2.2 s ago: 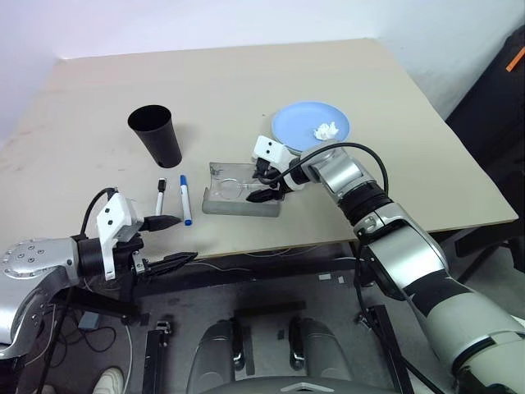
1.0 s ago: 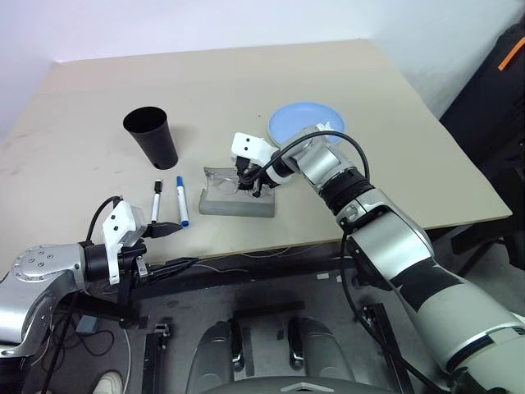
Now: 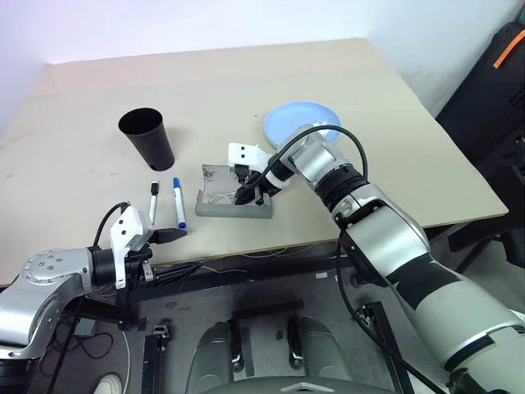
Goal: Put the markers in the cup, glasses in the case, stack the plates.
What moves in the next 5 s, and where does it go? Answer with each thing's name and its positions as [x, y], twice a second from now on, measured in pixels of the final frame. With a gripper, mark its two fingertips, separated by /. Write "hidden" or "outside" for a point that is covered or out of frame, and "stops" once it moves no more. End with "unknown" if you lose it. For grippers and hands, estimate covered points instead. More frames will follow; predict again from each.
clear-framed glasses: [235, 198] [232, 199] [235, 203] [238, 205] [240, 205] [239, 206] [237, 210] [235, 214] stops
gray glasses case: [235, 193] [233, 197] [234, 201] [236, 209] [237, 209] stops
left gripper: [189, 232]/[203, 263] [188, 230]/[203, 260] [191, 226]/[206, 255] [191, 223]/[208, 253] [192, 223]/[209, 253] [194, 223]/[209, 253] [194, 223]/[210, 253] [195, 224]/[211, 253] [195, 223]/[211, 251] [196, 221]/[211, 249] [191, 218]/[206, 247]
right gripper: [234, 204]/[235, 198] [233, 210]/[235, 199] [234, 215]/[235, 196] [228, 220]/[233, 192] [226, 215]/[232, 191] [230, 217]/[237, 195] [230, 228]/[237, 205] [231, 238]/[238, 214] [233, 229]/[240, 205] [230, 197]/[238, 175] [239, 164]/[242, 161]

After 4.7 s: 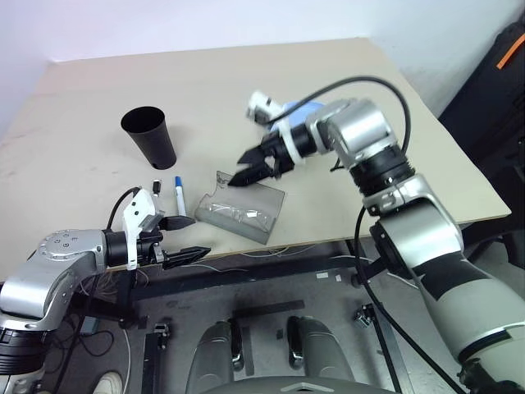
gray glasses case: [241, 209] [241, 209] [241, 209] [241, 209] [238, 213] [234, 219] [234, 219] [233, 220] [232, 219] [236, 209] [267, 165]
left gripper: [196, 221]/[212, 249] [187, 219]/[202, 249] [183, 221]/[198, 251] [182, 222]/[198, 252] [182, 225]/[198, 254] [182, 227]/[197, 256] [180, 227]/[194, 256] stops
right gripper: [228, 185]/[237, 163] [237, 179]/[239, 176] [236, 190]/[238, 187] [237, 191]/[239, 188] [235, 211]/[238, 208] [234, 232]/[238, 224] [236, 235]/[242, 218] [237, 238]/[246, 212] [239, 241]/[245, 213] [247, 227]/[251, 203] [272, 181]/[278, 158]

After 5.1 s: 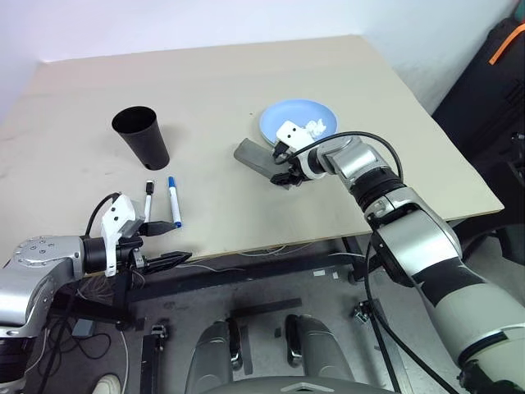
gray glasses case: [267, 164] [269, 165] [271, 165] [271, 165] [274, 165] stops
marker with black cap: [148, 203] [150, 202] [151, 202] [152, 202] [154, 201] [154, 200] [163, 187] [150, 106] [139, 75] [134, 68] hidden
left gripper: [177, 227]/[193, 254] [155, 211]/[179, 228] [133, 194]/[166, 201] [129, 192]/[162, 194] [136, 193]/[167, 194] [148, 194]/[163, 195] [165, 183]/[171, 185] [149, 102]/[157, 105] [136, 69]/[144, 71] [130, 60]/[138, 62] [124, 63]/[147, 68]
right gripper: [270, 181]/[276, 158] [278, 160]/[289, 137] [286, 140]/[301, 117] [291, 152]/[305, 126] [294, 163]/[308, 138] [296, 162]/[313, 139] [293, 161]/[311, 140] [287, 161]/[303, 139] [292, 158]/[309, 136] [298, 158]/[318, 135] [299, 157]/[319, 134]

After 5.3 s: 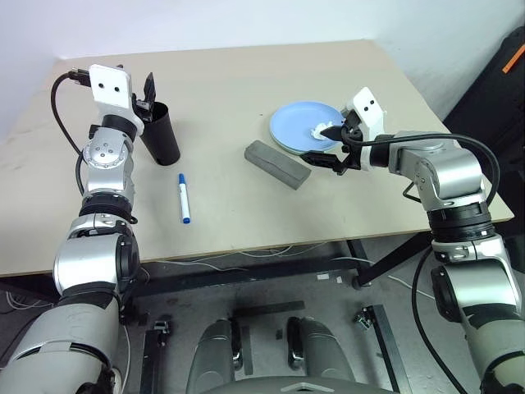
marker with blue cap: [184, 199] [182, 199] [184, 199] [185, 197] [187, 197] [199, 195] [197, 195] [197, 195] [185, 194] [198, 185] [187, 73]
left gripper: [121, 65]/[152, 72] [157, 78]/[183, 88] [150, 140]/[183, 142] [156, 189]/[188, 189] [167, 186]/[206, 185] [172, 192]/[205, 193] [171, 192]/[202, 191] [174, 192]/[201, 192] [182, 191]/[190, 191] [196, 179]/[204, 181] [185, 70]/[194, 71]

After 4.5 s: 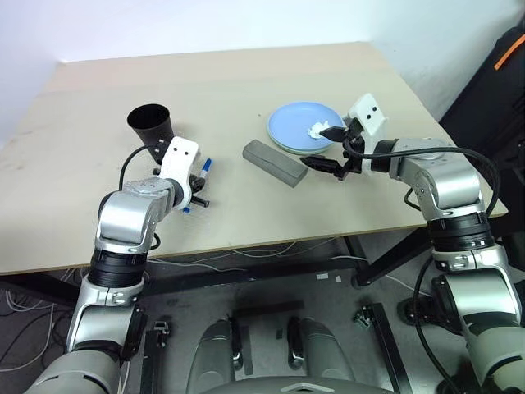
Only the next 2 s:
marker with blue cap: [198, 185] [187, 73] [140, 52] [132, 76] [164, 136]
left gripper: [196, 179]/[204, 181] [185, 70]/[194, 71] [136, 49]/[145, 49] [120, 59]/[133, 61] [116, 67]/[148, 71]
right gripper: [299, 159]/[319, 133] [295, 160]/[314, 134] [288, 169]/[306, 143] stops

